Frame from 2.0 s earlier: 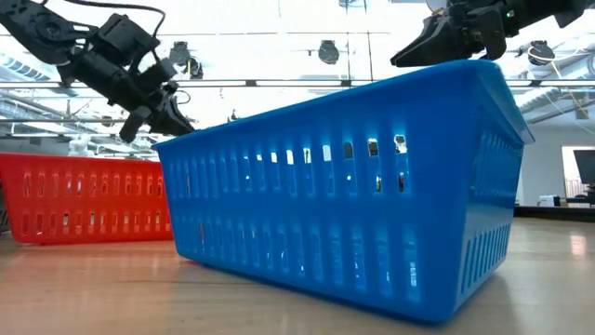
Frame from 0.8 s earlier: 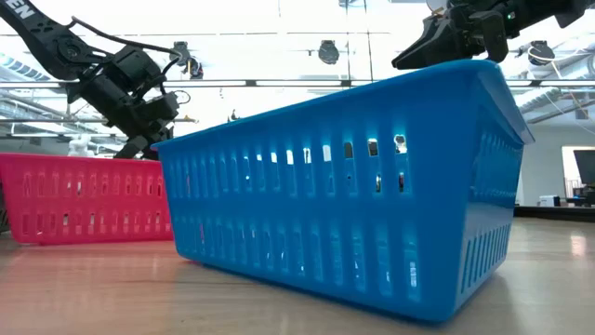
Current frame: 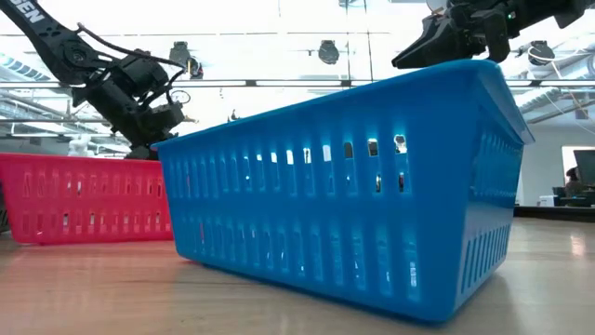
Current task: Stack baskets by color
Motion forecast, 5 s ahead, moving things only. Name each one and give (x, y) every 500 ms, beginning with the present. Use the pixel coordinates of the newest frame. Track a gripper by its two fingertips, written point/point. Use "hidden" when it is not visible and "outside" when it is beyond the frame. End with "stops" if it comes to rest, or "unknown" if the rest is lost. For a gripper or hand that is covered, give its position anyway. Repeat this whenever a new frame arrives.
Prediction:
robot's left gripper: (189, 173)/(187, 177) (195, 155)/(193, 163) (198, 173)/(196, 177) (201, 190)/(201, 192) (198, 190)/(198, 191) (208, 152)/(208, 153) (210, 124)/(211, 125) (210, 124)/(210, 125) (210, 123)/(210, 124) (208, 127)/(208, 127) (205, 131)/(205, 132)
robot's right gripper: (399, 61)/(395, 60) (399, 68)/(396, 66) (398, 69)/(395, 68) (398, 69)/(395, 68) (384, 67)/(380, 68) (350, 100)/(337, 106) (347, 171)/(334, 169) (337, 184)/(337, 184) (297, 108)/(297, 108) (283, 58)/(283, 58) (276, 55)/(276, 55)

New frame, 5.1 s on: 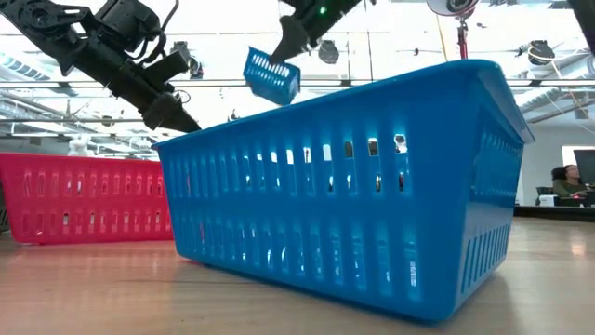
robot's left gripper: (204, 133)/(204, 133) (202, 136)/(202, 137) (201, 137)/(202, 138) (201, 137)/(202, 138) (201, 137)/(202, 138) (201, 137)/(202, 137) (201, 137)/(202, 138) (201, 137)/(202, 138) (199, 129)/(199, 129) (173, 70)/(171, 69) (141, 57)/(112, 43)
robot's right gripper: (274, 65)/(274, 65) (262, 126)/(262, 125) (265, 149)/(265, 149) (264, 161)/(265, 160) (267, 164)/(267, 164) (265, 165)/(267, 163) (263, 165)/(266, 161) (281, 125)/(283, 123) (329, 86)/(329, 89) (384, 81)/(381, 85) (388, 70)/(384, 75)

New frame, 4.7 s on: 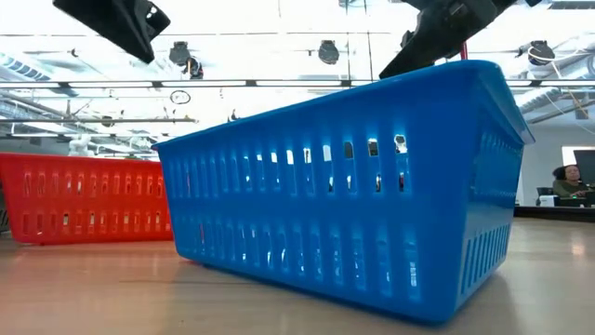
red plastic basket: (102, 199) (102, 199) (102, 199) (102, 199) (116, 199) (151, 199) (150, 199) (149, 199) (147, 188) (146, 168) (152, 126)
robot's left gripper: (151, 60)/(146, 57) (131, 45)/(89, 19) (64, 109)/(6, 102) (57, 147)/(8, 145) (84, 150)/(45, 142) (154, 173)/(137, 168) (104, 112)/(64, 104) (102, 169)/(37, 175) (107, 176)/(104, 177) (149, 120)/(148, 120) (141, 64)/(141, 64)
robot's right gripper: (387, 70)/(383, 75) (393, 76)/(390, 82) (398, 67)/(393, 74) (400, 64)/(394, 72) (400, 63)/(394, 72) (400, 63)/(394, 71) (401, 64)/(395, 72) (401, 63)/(395, 72) (401, 64)/(394, 71) (396, 65)/(388, 68) (384, 77)/(378, 77)

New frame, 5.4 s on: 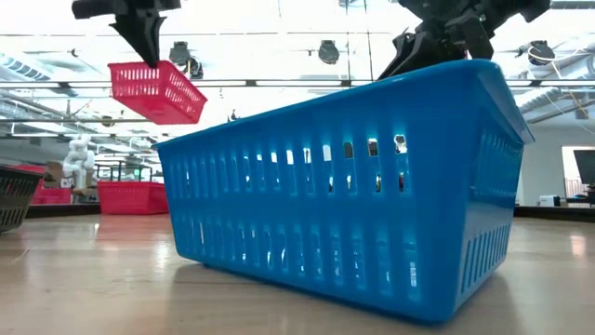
red plastic basket: (157, 92) (155, 118) (148, 148) (142, 167) (140, 171) (137, 186) (136, 195) stops
robot's left gripper: (155, 69)/(155, 69) (155, 99)/(155, 99) (151, 132)/(150, 133) (146, 152)/(146, 153) (145, 156)/(144, 157) (145, 154)/(140, 160) (147, 152)/(143, 162) (149, 149)/(145, 150) (68, 123)/(46, 117) outside outside
robot's right gripper: (383, 84)/(377, 84) (385, 88)/(379, 87) (385, 88)/(379, 87) (387, 101)/(381, 99) (383, 109)/(379, 107) (383, 109)/(379, 107) (383, 109)/(379, 107) (376, 78)/(371, 80) (406, 48)/(395, 57) (402, 35)/(391, 47) outside/(417, 17)

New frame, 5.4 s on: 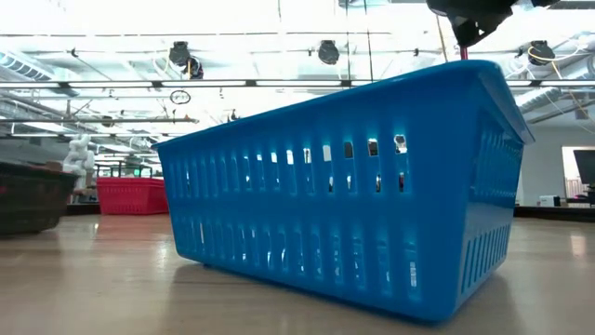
black plastic basket: (19, 197) (38, 163) (58, 129) (92, 99) (168, 91) (192, 100) hidden hidden hidden hidden hidden
robot's left gripper: outside outside outside (66, 58)/(64, 58) (155, 66)/(155, 66) (189, 90)/(189, 91) (210, 105)/(210, 106) (209, 141)/(208, 141) (201, 159)/(200, 160) (199, 162)/(197, 165) (203, 158)/(198, 165)
robot's right gripper: outside outside outside outside outside/(407, 11) (397, 21)/(388, 29) (397, 21)/(388, 29) (391, 27)/(383, 34) stops

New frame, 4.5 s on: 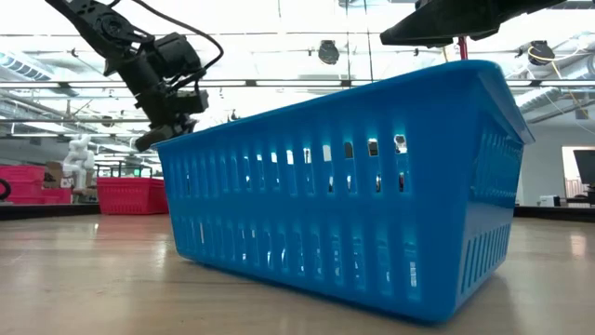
blue plastic basket: (348, 186) (348, 186) (348, 186) (348, 186) (348, 186) (348, 186) (348, 186) (361, 192) (364, 192) (329, 169) (301, 151)
robot's left gripper: (199, 162)/(197, 165) (203, 158)/(198, 165) (202, 159)/(201, 162) (202, 174)/(202, 174) (210, 113)/(210, 113) (209, 91)/(208, 90) (201, 81)/(200, 80) (199, 75)/(198, 74) (200, 74)/(199, 73) (202, 70)/(202, 69) (203, 70)/(202, 70)
robot's right gripper: (390, 28)/(382, 35) (390, 28)/(382, 35) (390, 28)/(382, 35) (390, 28)/(382, 34) outside outside (528, 81)/(462, 109) (485, 134)/(468, 138) (463, 139)/(435, 146) (387, 130)/(386, 130) (318, 86)/(318, 86)

